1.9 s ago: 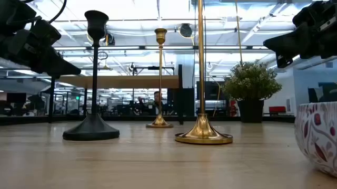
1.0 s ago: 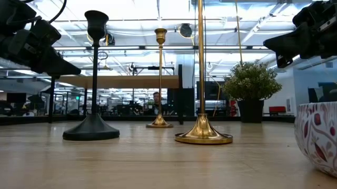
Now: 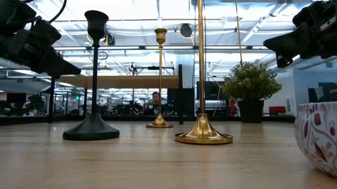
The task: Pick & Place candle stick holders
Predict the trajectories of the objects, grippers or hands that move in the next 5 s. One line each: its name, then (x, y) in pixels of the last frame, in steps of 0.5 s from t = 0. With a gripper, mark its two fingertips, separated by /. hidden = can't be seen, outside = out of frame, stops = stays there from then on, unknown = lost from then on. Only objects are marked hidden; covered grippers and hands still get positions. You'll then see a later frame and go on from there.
robot's left gripper: (80, 73)/(79, 72) (80, 73)/(79, 72) (80, 73)/(79, 72) (80, 73)/(79, 72) (80, 73)/(79, 72) (80, 72)/(80, 72) (83, 66)/(82, 66) (85, 58)/(84, 57) (89, 50)/(86, 45) (102, 40)/(96, 31) (128, 27)/(125, 20)
robot's right gripper: (263, 48)/(263, 49) (263, 49)/(263, 49) (263, 48)/(263, 49) (263, 48)/(263, 49) (263, 48)/(263, 49) (262, 43)/(262, 43) (260, 38)/(260, 39) (261, 34)/(259, 36) (260, 32)/(255, 37) (255, 25)/(250, 32) (253, 27)/(247, 33)

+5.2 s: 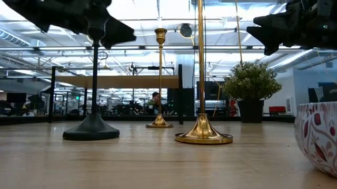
gold candlestick holder: (160, 79) (160, 79) (161, 79) (161, 79) (156, 56) (123, 21) (104, 26) (94, 36) (88, 42) (87, 45) (87, 47)
robot's left gripper: (137, 39)/(135, 33) (155, 48)/(156, 45) (165, 51)/(168, 47) (166, 51)/(166, 51) (159, 24)/(159, 23) outside (105, 1)/(105, 0) (98, 14)/(99, 14) (94, 24)/(95, 24) (96, 35)/(97, 34) (95, 36)/(98, 36)

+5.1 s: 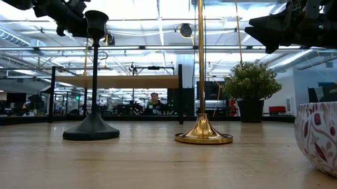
robot's left gripper: (95, 37)/(98, 36) (93, 41)/(98, 41) (89, 35)/(95, 33) (87, 38)/(93, 37) (91, 36)/(96, 34) (96, 27)/(97, 21) (109, 18)/(106, 10) (123, 11)/(118, 2) outside outside outside
robot's right gripper: (249, 28)/(245, 34) (249, 28)/(245, 34) (249, 28)/(245, 33) (249, 28)/(245, 33) (249, 28)/(245, 33) (249, 28)/(245, 34) (249, 28)/(245, 33) (249, 28)/(245, 34) (249, 28)/(245, 33) (249, 28)/(245, 34) (253, 37)/(248, 44)

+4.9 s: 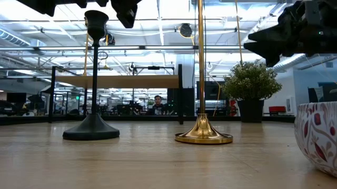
gold candlestick holder: (202, 59) (202, 59) (202, 59) (202, 59) (202, 59) (202, 59) (202, 59) (209, 57) (185, 31) (172, 20) (171, 23)
robot's right gripper: (250, 42)/(246, 49) (257, 6)/(245, 17) outside/(223, 11) outside/(204, 11) outside/(199, 12) outside/(199, 13) outside/(184, 10) (188, 4)/(186, 6) outside outside outside

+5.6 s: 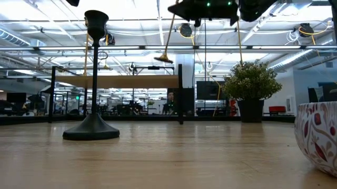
gold candlestick holder: (170, 26) (167, 40) (165, 47) (165, 50) stops
robot's left gripper: outside outside outside outside outside outside (95, 1)/outside (77, 9)/(83, 8) (78, 24)/(83, 24) (82, 37)/(87, 37) (87, 48)/(92, 48)
robot's right gripper: (170, 7)/(170, 7) (172, 24)/(172, 24) (165, 27)/(165, 27) (163, 34)/(164, 35) (163, 36)/(165, 38) (164, 29)/(168, 32) (176, 32)/(180, 36) (176, 21)/(177, 27) outside outside outside

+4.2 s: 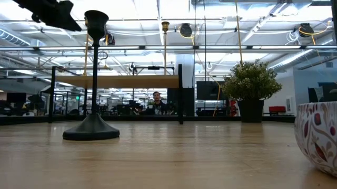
gold candlestick holder: (86, 47) (86, 47) (87, 47) (88, 47) (108, 33) (133, 33) (136, 46) (136, 48) stops
robot's left gripper: (77, 30)/(82, 31) (84, 43)/(90, 43) (89, 50)/(95, 49) (96, 52)/(97, 52) (114, 33)/(115, 33) (141, 35)/(141, 35) (141, 52)/(141, 52) (141, 54)/(141, 54) (142, 53)/(144, 53) stops

